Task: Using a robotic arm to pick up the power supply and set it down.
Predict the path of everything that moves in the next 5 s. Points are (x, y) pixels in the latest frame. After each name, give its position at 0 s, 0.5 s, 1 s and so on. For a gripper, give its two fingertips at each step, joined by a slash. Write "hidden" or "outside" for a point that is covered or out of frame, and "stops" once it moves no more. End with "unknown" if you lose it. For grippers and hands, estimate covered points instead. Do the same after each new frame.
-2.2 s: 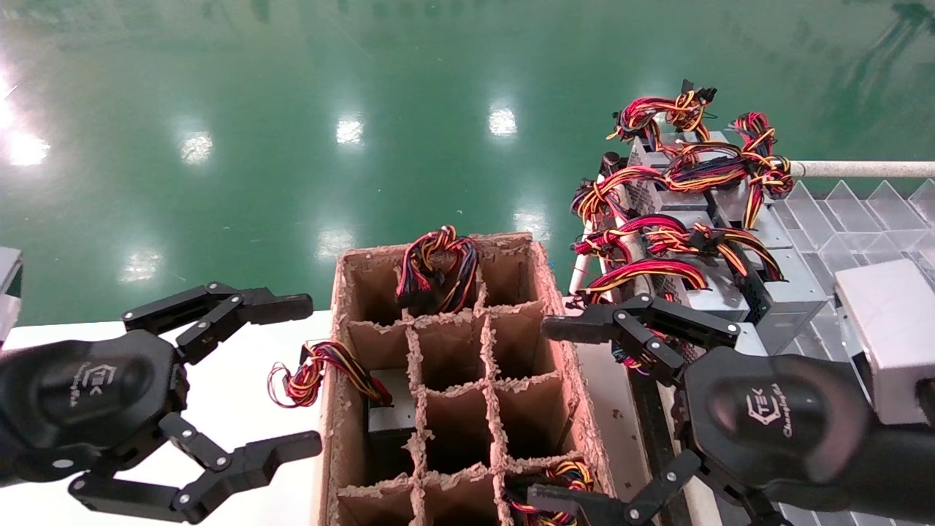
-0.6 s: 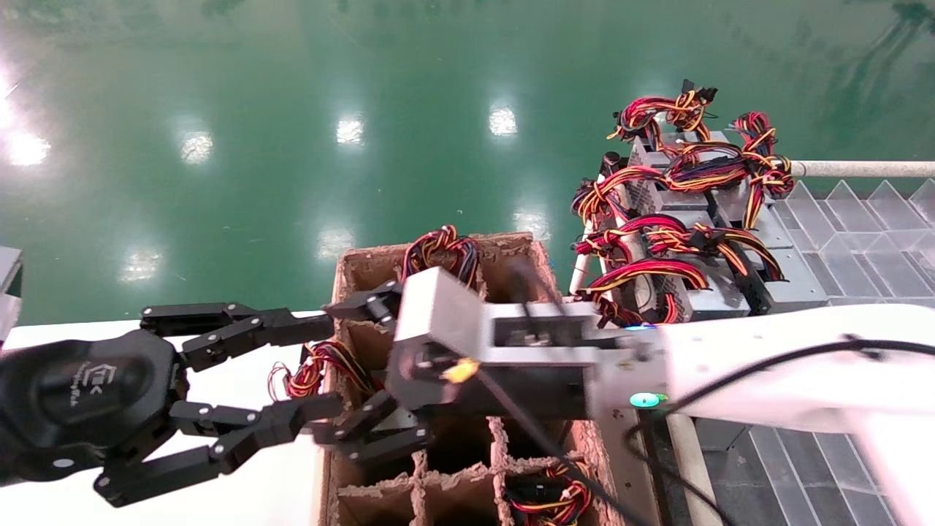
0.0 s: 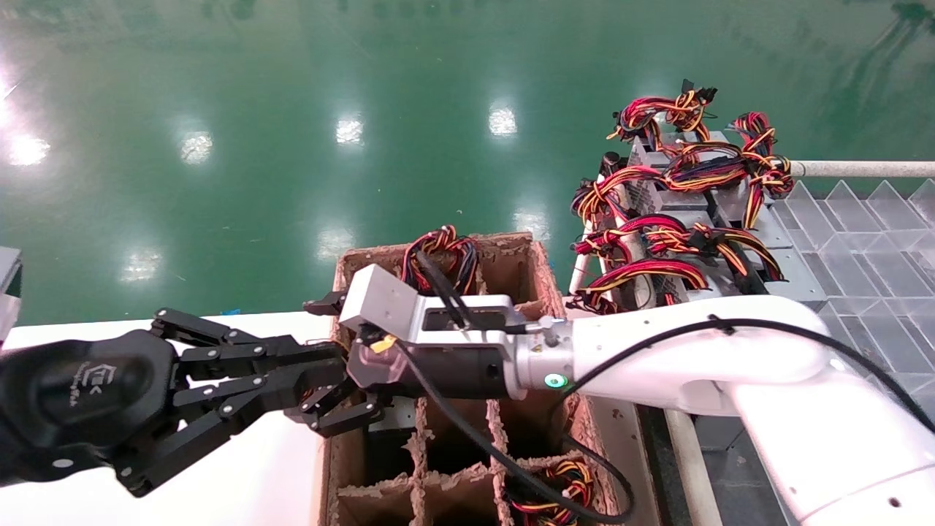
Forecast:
grey power supply with coloured cables: (384, 430) (384, 430) (384, 430) (386, 428) (385, 414) (389, 336) (472, 202) (590, 91) (646, 123) (799, 108) (877, 136)
robot's right gripper: (266, 421)/(295, 340) (277, 418)/(303, 343) (289, 413)/(308, 353) (303, 392)/(313, 363) (309, 361)/(312, 351) (330, 243)/(334, 235) (418, 14)/(424, 5) outside outside outside outside

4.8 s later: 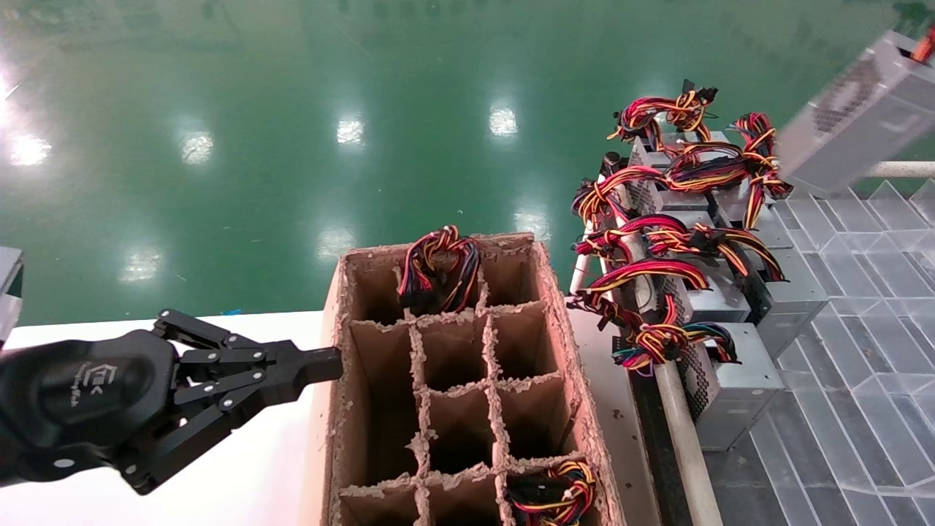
grey power supply with coloured cables: (862, 111) (900, 172) (841, 186) (830, 193) (827, 189) (828, 186) (820, 182) (812, 179) (804, 175) (807, 173) (811, 171)
robot's right gripper: outside outside (874, 67)/(879, 61) (838, 83)/(843, 77) (828, 76)/(832, 70) (841, 70)/(846, 65) (850, 67)/(855, 61) (857, 66)/(862, 60) (811, 67)/(815, 62) (827, 63)/(832, 58) (845, 56)/(850, 50)

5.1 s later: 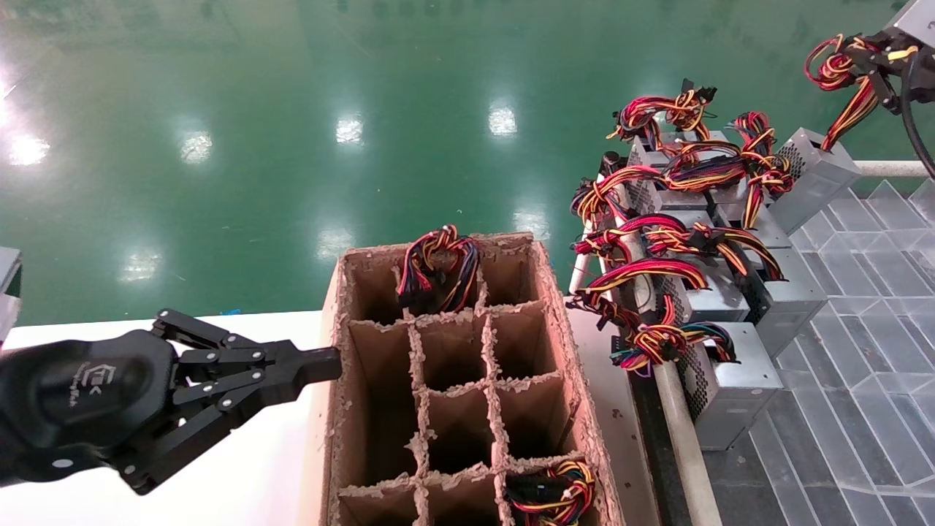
grey power supply with coloured cables: (812, 171) (813, 172) (787, 175) (783, 180) (783, 184) stops
robot's left gripper: (341, 364)/(341, 358) (341, 364)/(341, 358) (341, 364)/(341, 358) (341, 364)/(341, 358) (341, 364)/(341, 358) (341, 364)/(341, 358) (341, 364)/(341, 358) (341, 372)/(340, 351) (337, 396)/(333, 331) (323, 426)/(319, 311) (316, 437)/(312, 304)
robot's right gripper: (847, 57)/(852, 51) (826, 57)/(831, 51) (771, 79)/(775, 73) (760, 109)/(763, 104) (760, 97)/(766, 88) (766, 53)/(792, 18) (717, 79)/(764, 20) (652, 143)/(699, 74) (587, 262)/(617, 181) (544, 484)/(549, 354) outside/(540, 395)

